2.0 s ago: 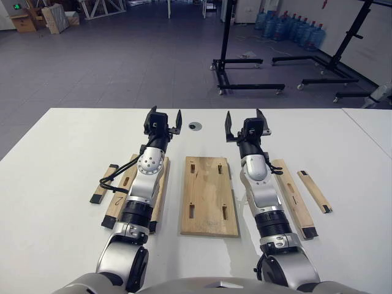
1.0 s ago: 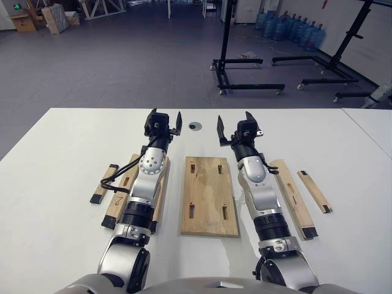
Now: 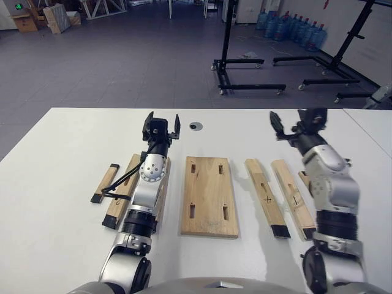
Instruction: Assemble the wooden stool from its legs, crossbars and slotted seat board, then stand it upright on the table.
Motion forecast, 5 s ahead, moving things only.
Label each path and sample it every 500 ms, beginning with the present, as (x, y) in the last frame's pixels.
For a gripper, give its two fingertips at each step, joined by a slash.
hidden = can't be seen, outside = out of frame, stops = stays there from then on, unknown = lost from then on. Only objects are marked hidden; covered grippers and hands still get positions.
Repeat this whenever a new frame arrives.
short wooden crossbar: (315, 192) (315, 192) (315, 192) (263, 159) (212, 126) (203, 126) (204, 135) (202, 146) (189, 142) (155, 132) (128, 143)
left gripper: (153, 111)/(177, 114) (146, 119)/(171, 121) (147, 123)/(171, 124) (167, 122)/(184, 123) (187, 120)/(196, 123) (194, 125)/(202, 125) (197, 131)/(206, 129) (195, 130)/(204, 130) (179, 123)/(184, 124) (140, 118)/(147, 115) (122, 124)/(129, 125)
right gripper: (271, 111)/(300, 109) (299, 175)/(325, 177) (304, 195)/(322, 194) (259, 166)/(271, 160) (213, 136)/(221, 127) (205, 135)/(212, 126) (204, 142)/(211, 134) (202, 153)/(208, 144) (210, 151)/(218, 142) (231, 148)/(244, 139) (238, 150)/(254, 144)

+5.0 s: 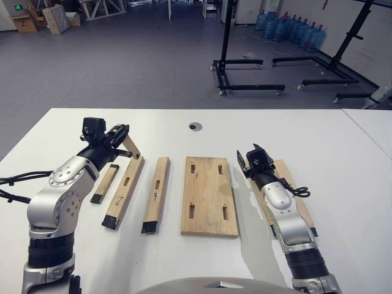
short wooden crossbar: (128, 143) (122, 159) (120, 168) stops
left gripper: (122, 124)/(129, 125) (118, 142)/(125, 142) (117, 151)/(123, 151) (115, 154)/(121, 154) (119, 155)/(125, 156) (119, 174)/(127, 178) (114, 138)/(125, 140) (97, 83)/(111, 84) (115, 124)/(126, 125) (119, 122)/(129, 123) (80, 100)/(97, 103)
right gripper: (238, 150)/(254, 144) (249, 144)/(267, 139) (249, 143)/(267, 139) (247, 143)/(265, 139) (247, 144)/(266, 140) (248, 142)/(266, 137) (247, 142)/(266, 137) (245, 142)/(263, 137) (242, 143)/(260, 137) (241, 143)/(258, 137) (248, 151)/(265, 146)

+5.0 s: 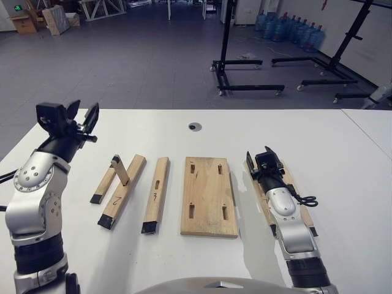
short wooden crossbar: (121, 171) (121, 171) (122, 171) (112, 161) (129, 137) (153, 123) (178, 112) (184, 113) (214, 87) (228, 86) (219, 113)
wooden leg marked 2: (123, 192) (123, 192) (124, 192) (119, 177) (139, 156) (173, 141) (208, 128) (217, 127) (247, 102) (261, 97) (251, 119)
left gripper: (80, 100)/(97, 103) (95, 153)/(117, 162) (106, 200)/(127, 204) (108, 189)/(123, 191) (127, 167)/(142, 170) (156, 157)/(170, 162) (187, 152)/(198, 157) (195, 152)/(205, 159) (185, 158)/(195, 162) (175, 160)/(183, 162) (168, 157)/(177, 158)
right gripper: (248, 151)/(265, 146) (242, 154)/(259, 150) (235, 151)/(253, 146) (236, 149)/(253, 144) (234, 144)/(252, 139) (228, 128)/(238, 124) (220, 109)/(220, 107) (216, 111)/(215, 109) (243, 92)/(245, 88) (254, 93)/(257, 86) (242, 119)/(244, 109)

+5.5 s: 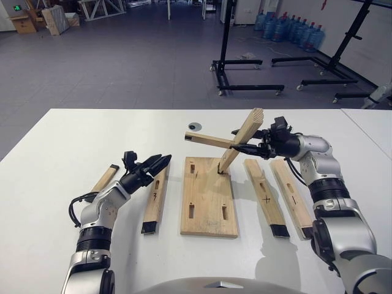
short wooden crossbar: (209, 140) (211, 141) (212, 142) (211, 142) (209, 143) (208, 143) (205, 148) (203, 145) (204, 143) (205, 142) (207, 141)
wooden leg marked 2: (241, 140) (243, 140) (244, 141) (242, 140) (239, 142) (236, 142) (235, 145) stops
slotted wooden seat board: (208, 197) (209, 197) (209, 197) (209, 198) (209, 198) (206, 199) (206, 198) (204, 200) (201, 201) (198, 201) (195, 202)
left gripper: (162, 154)/(171, 155) (163, 156)/(173, 157) (163, 158)/(174, 158) (170, 162)/(181, 165) (199, 180)/(211, 194) (205, 178)/(216, 193) (203, 177)/(215, 192) (204, 177)/(216, 191) (204, 176)/(216, 190) stops
right gripper: (230, 146)/(232, 132) (232, 147)/(233, 133) (234, 147)/(234, 134) (232, 146)/(232, 134) (230, 148)/(230, 135) (227, 146)/(227, 135) (226, 153)/(225, 140) (224, 149)/(223, 138) (231, 141)/(234, 127) (241, 133)/(249, 113) (243, 126)/(256, 102)

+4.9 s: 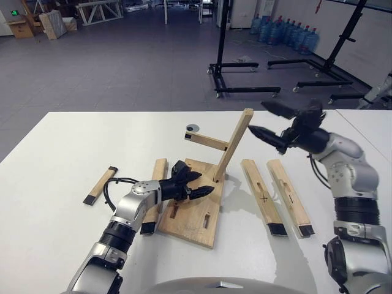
slotted wooden seat board: (195, 202) (196, 202) (190, 201) (191, 197) (191, 200) (191, 201) (197, 202) (208, 202) (221, 201) stops
left gripper: (202, 174)/(214, 187) (203, 174)/(216, 187) (198, 173)/(211, 186) (199, 168)/(214, 178) (173, 170)/(188, 182) (156, 189)/(171, 205) (161, 220)/(175, 241) (179, 221)/(192, 241) (195, 207)/(209, 224) (173, 163)/(194, 173) (141, 150)/(164, 151)
right gripper: (248, 126)/(261, 103) (224, 125)/(236, 99) (215, 144)/(224, 111) (252, 61)/(281, 23) (266, 77)/(290, 57) (272, 90)/(294, 80) (268, 95)/(291, 84) (269, 92)/(291, 81) (276, 89)/(299, 77) (290, 173)/(324, 175) (286, 210)/(311, 210)

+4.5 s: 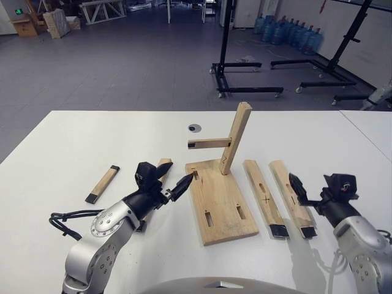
wooden leg marked 1: (293, 198) (293, 198) (261, 175) (229, 151) (197, 128) (188, 143) (184, 148) (167, 134) (165, 136) (173, 141) (179, 140)
left gripper: (173, 163)/(194, 173) (141, 150)/(164, 151) (156, 143)/(173, 147) (171, 135)/(182, 143) (186, 128)/(190, 139) (187, 124)/(187, 133) (184, 125)/(183, 131) (163, 115)/(166, 118) (164, 119)/(169, 124) (174, 124)/(178, 129) (180, 124)/(183, 130)
right gripper: (290, 173)/(324, 175) (286, 210)/(311, 210) (259, 194)/(280, 190) (232, 178)/(249, 170) (205, 162)/(217, 150) (201, 175)/(211, 160) (198, 179)/(208, 164) (209, 182)/(215, 167) (214, 191)/(219, 175) stops

